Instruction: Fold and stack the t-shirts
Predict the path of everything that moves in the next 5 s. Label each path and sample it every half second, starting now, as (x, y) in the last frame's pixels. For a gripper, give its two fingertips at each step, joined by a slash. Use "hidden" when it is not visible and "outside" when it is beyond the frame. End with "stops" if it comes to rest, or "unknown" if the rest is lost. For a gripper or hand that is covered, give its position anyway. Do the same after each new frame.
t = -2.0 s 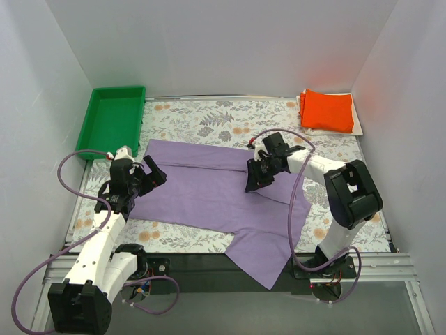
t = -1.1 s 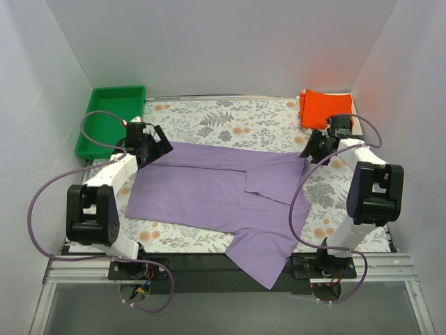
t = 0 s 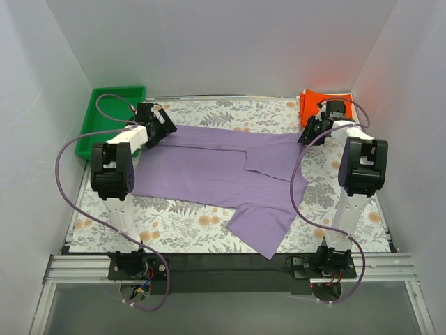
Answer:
purple t-shirt: (225, 181) (225, 181) (225, 181) (225, 181) (225, 181) (225, 182) (225, 182) (225, 184) (227, 185) (227, 179) (228, 172)
robot's left gripper: (165, 144)/(171, 125) (142, 163)/(146, 141) (140, 201)/(141, 183) (137, 198)/(136, 188) (135, 191)/(135, 191) (138, 195)/(138, 195) (137, 197)/(137, 197) (134, 197)/(134, 197) (130, 195)/(130, 195) (131, 181)/(131, 181) (137, 169)/(137, 169)
robot's right gripper: (300, 140)/(304, 141) (298, 153)/(310, 155) (291, 185)/(303, 185) (290, 185)/(302, 185) (288, 187)/(299, 186) (288, 203)/(299, 205) (290, 214)/(299, 217) (294, 215)/(294, 215) (300, 209)/(300, 209) (303, 191)/(303, 191) (308, 181)/(308, 181)

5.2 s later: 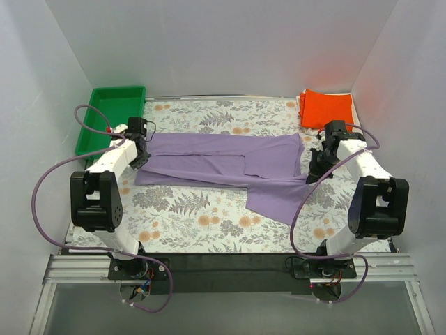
robot's left gripper: (140, 165)/(140, 165) (141, 162)/(141, 162) (142, 162)/(142, 162) (135, 160)/(139, 144) (139, 196)/(141, 177) (141, 191)/(141, 175) (139, 185)/(139, 179) (140, 186)/(140, 175) (140, 183)/(140, 174) (138, 178)/(138, 178) (133, 197)/(133, 193)
robot's right gripper: (308, 182)/(308, 182) (307, 183)/(308, 183) (306, 177)/(308, 177) (308, 170)/(315, 173) (308, 183)/(315, 188) (304, 183)/(310, 189) (306, 186)/(306, 187) (306, 187)/(306, 187) (306, 187)/(306, 187) (308, 190)/(308, 190) (313, 204)/(315, 205)

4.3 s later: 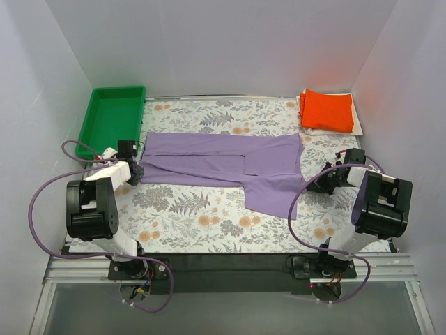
purple t-shirt: (229, 168) (228, 174) (228, 180) (227, 184) (227, 184) (226, 181) (224, 178) stops
robot's left gripper: (139, 177)/(139, 177) (134, 191)/(134, 191) (132, 194)/(133, 178) (186, 189)/(199, 176) (208, 196)/(222, 187) (187, 186)/(197, 172) (173, 193)/(181, 179) (165, 195)/(171, 180) (169, 184)/(173, 171) (170, 179)/(171, 176) (166, 176)/(166, 176)
robot's right gripper: (306, 187)/(306, 187) (312, 202)/(312, 202) (311, 201)/(317, 204) (293, 223)/(300, 226) (294, 227)/(294, 227) (288, 178)/(288, 178) (288, 155)/(288, 155) (284, 147)/(284, 147) (284, 147)/(284, 147) (286, 148)/(286, 148) (288, 147)/(288, 147)

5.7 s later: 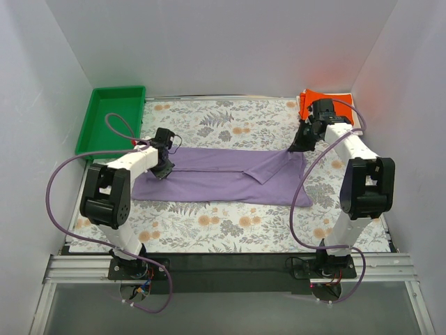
robot's left gripper: (165, 175)/(165, 175) (160, 170)/(165, 155) (144, 203)/(148, 185) (144, 208)/(147, 191) (139, 206)/(140, 188) (137, 197)/(137, 193) (135, 197)/(135, 197) (135, 204)/(135, 190) (180, 175)/(185, 158) (242, 180)/(250, 165) (257, 185)/(261, 179)
robot's right gripper: (290, 149)/(290, 149) (292, 157)/(300, 160) (305, 192)/(314, 197) (303, 200)/(312, 206) (303, 199)/(309, 203) (307, 201)/(307, 201) (317, 201)/(317, 201) (317, 200)/(324, 204) (307, 173)/(313, 176) (299, 166)/(305, 169) (299, 162)/(304, 166)

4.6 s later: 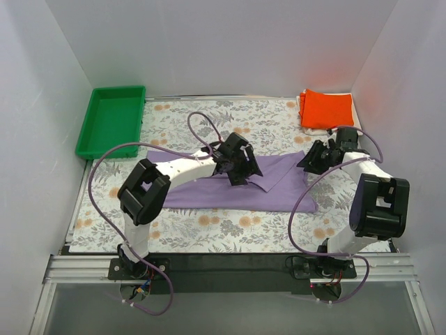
purple t-shirt: (226, 181) (226, 181) (226, 181) (226, 181) (223, 180) (220, 182) (222, 188) (224, 190) (224, 190) (224, 190) (208, 178)
robot's left gripper: (253, 183)/(260, 170) (257, 183)/(259, 179) (257, 182)/(257, 181) (233, 159)/(239, 148) (198, 166)/(205, 157) (181, 177)/(184, 166) (189, 199)/(192, 182) (210, 161)/(220, 148) (247, 148)/(258, 142) (256, 147)/(265, 144) (222, 127)/(229, 120)
robot's right gripper: (299, 165)/(304, 168) (299, 163)/(304, 166) (298, 166)/(303, 169) (297, 181)/(302, 184) (288, 197)/(295, 201) (287, 163)/(292, 165) (285, 136)/(290, 138) (290, 169)/(299, 171) (284, 194)/(297, 197) stops

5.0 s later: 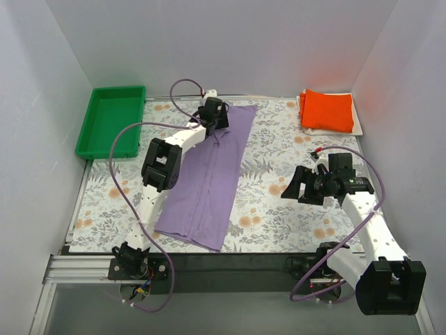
purple t-shirt: (208, 178) (203, 173) (203, 173) (204, 174) (211, 175) (213, 175) (213, 175) (214, 179) (215, 183) (215, 178) (213, 165)
robot's left gripper: (218, 126)/(226, 119) (202, 126)/(212, 112) (166, 184)/(175, 168) (161, 219)/(168, 202) (176, 237)/(183, 220) (180, 248)/(187, 235) (180, 247)/(187, 236) (183, 245)/(187, 239) (188, 246)/(188, 246) (187, 224)/(187, 224) (183, 173)/(183, 173)
robot's right gripper: (283, 195)/(297, 199) (261, 199)/(272, 199) (216, 218)/(223, 212) (204, 235)/(210, 226) (230, 241)/(237, 230) (247, 233)/(258, 228) (248, 239)/(259, 236) (247, 241)/(253, 240) (254, 246)/(254, 246) (251, 215)/(251, 215) (244, 164)/(244, 164)

